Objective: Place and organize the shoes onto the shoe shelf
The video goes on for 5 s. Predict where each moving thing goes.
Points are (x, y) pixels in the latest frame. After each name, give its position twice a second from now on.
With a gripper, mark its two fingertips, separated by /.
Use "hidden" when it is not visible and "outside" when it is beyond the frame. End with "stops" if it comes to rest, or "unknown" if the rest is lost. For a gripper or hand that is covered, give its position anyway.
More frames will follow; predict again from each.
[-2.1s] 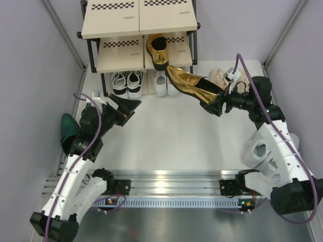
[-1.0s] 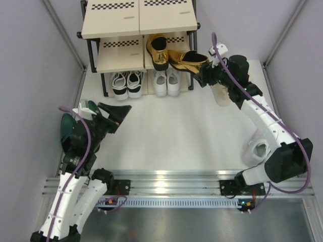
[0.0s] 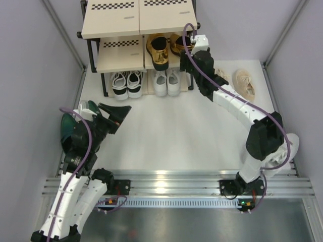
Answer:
left gripper: (131, 107)/(130, 108) (131, 107)/(129, 109) (131, 107)/(129, 109) (131, 108)/(129, 109) (131, 108)/(129, 110) (137, 98)/(136, 100) (137, 99)/(135, 101) (135, 101)/(133, 103) (129, 103)/(128, 106) (123, 105)/(121, 109) (112, 111)/(109, 115)
right gripper: (181, 63)/(185, 53) (176, 60)/(182, 52) (173, 61)/(178, 52) (171, 63)/(176, 54) (171, 67)/(178, 60) (183, 73)/(187, 70) (179, 72)/(183, 68) (177, 71)/(181, 66) (183, 73)/(190, 62) (190, 80)/(198, 65) (198, 111)/(204, 98)

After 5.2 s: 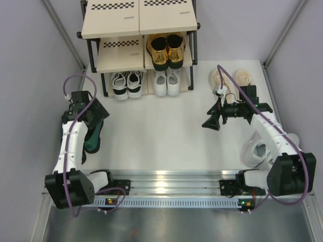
green loafer: (92, 127) (92, 127) (92, 127) (116, 128) (153, 129) (177, 123) (183, 115) (189, 107) (194, 99) (198, 93) (198, 93)
left gripper: (107, 113)/(103, 118) (106, 119)/(99, 124) (104, 125)/(95, 131) (124, 128)/(115, 133) (159, 131)/(151, 134) (182, 127)/(176, 130) (189, 119)/(190, 124) (188, 114)/(192, 119) (177, 114)/(178, 117) (170, 113)/(169, 116) (178, 112)/(180, 115)
right gripper: (202, 126)/(207, 113) (201, 127)/(206, 114) (201, 127)/(206, 114) (197, 123)/(203, 115) (188, 114)/(197, 114) (189, 110)/(199, 115) (194, 105)/(202, 110) (200, 99)/(206, 105) (207, 93)/(212, 99) (212, 88)/(216, 94) (212, 87)/(216, 94)

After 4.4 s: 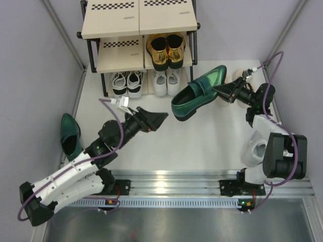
green loafer: (198, 93) (198, 93) (197, 91) (198, 89) (196, 89) (191, 94) (173, 109) (148, 142) (138, 142) stops
left gripper: (168, 113)/(167, 116) (177, 113)/(178, 115) (181, 108)/(183, 111) (179, 101)/(180, 104) (175, 98)/(177, 100) (170, 101)/(171, 103) (155, 103)/(156, 105) (142, 101)/(143, 103) (143, 103)/(143, 105) (132, 110)/(132, 113) (118, 119)/(118, 121)
right gripper: (212, 88)/(217, 94) (212, 88)/(216, 94) (212, 87)/(216, 93) (212, 87)/(216, 93) (210, 89)/(214, 94) (207, 92)/(210, 98) (206, 93)/(208, 99) (204, 96)/(207, 101) (189, 112)/(190, 121) (167, 120)/(170, 126) (143, 127)/(150, 126)

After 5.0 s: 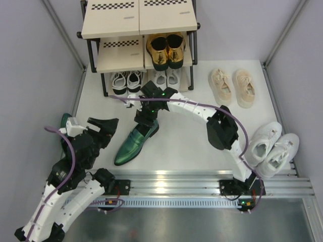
green loafer: (137, 140) (139, 142) (168, 122) (185, 109) (184, 113) (180, 121) (183, 129) (185, 130) (184, 134) (178, 129) (176, 128)
left gripper: (118, 119)/(118, 122) (126, 121)/(125, 123) (149, 109)/(150, 111) (168, 101)/(169, 103) (168, 102)/(168, 104) (166, 109)/(166, 111) (170, 113)/(170, 116) (173, 115)/(173, 118) (175, 117)/(175, 119) (170, 111)/(170, 113) (172, 108)/(172, 110)
right gripper: (143, 127)/(150, 126) (149, 122)/(156, 121) (189, 116)/(193, 119) (208, 113)/(211, 119) (205, 118)/(206, 124) (196, 119)/(195, 130) (188, 111)/(189, 127) (185, 106)/(183, 119) (187, 105)/(188, 119) (189, 116)/(189, 127) (186, 103)/(182, 118)

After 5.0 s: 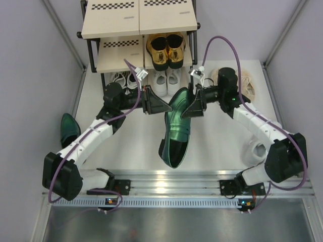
green loafer: (177, 128) (178, 125) (179, 100) (184, 94) (187, 90) (183, 91) (182, 91) (179, 93) (176, 95) (173, 98) (175, 102)
left gripper: (172, 108)/(172, 110) (168, 102)/(167, 104) (164, 116)/(164, 119) (169, 114)/(170, 117) (172, 111)/(175, 114) (167, 106)/(169, 109) (163, 104)/(164, 107) (160, 105)/(160, 108) (156, 106)/(157, 108) (153, 107)/(154, 109) (153, 107)/(153, 109)
right gripper: (186, 102)/(181, 117) (185, 99)/(178, 112) (184, 88)/(193, 88) (190, 83)/(198, 86) (195, 79)/(202, 85) (192, 80)/(200, 86) (191, 82)/(199, 88) (191, 84)/(199, 89) (191, 86)/(199, 90) (192, 87)/(199, 91) (196, 82)/(199, 89)

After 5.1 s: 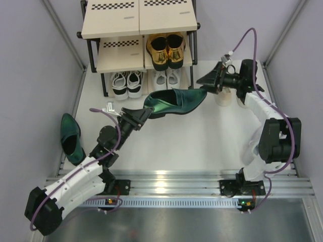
green loafer: (175, 102) (179, 102) (181, 98) (182, 96) (177, 98) (174, 98) (170, 97) (167, 98) (160, 92) (146, 83) (139, 77)
left gripper: (153, 107)/(153, 109) (157, 110)/(158, 112) (161, 109)/(161, 111) (164, 108)/(164, 110) (168, 109)/(171, 113) (166, 108)/(168, 111) (161, 107)/(163, 109) (158, 108)/(160, 110) (152, 104)/(154, 106) (140, 96)/(142, 99) (133, 92)/(136, 94)
right gripper: (196, 82)/(199, 89) (194, 79)/(198, 87) (193, 76)/(197, 82) (194, 71)/(196, 76) (189, 76)/(190, 80) (187, 77)/(188, 82) (185, 78)/(189, 82) (189, 73)/(191, 80) (197, 71)/(199, 78) (202, 74)/(204, 81) (205, 76)/(207, 83)

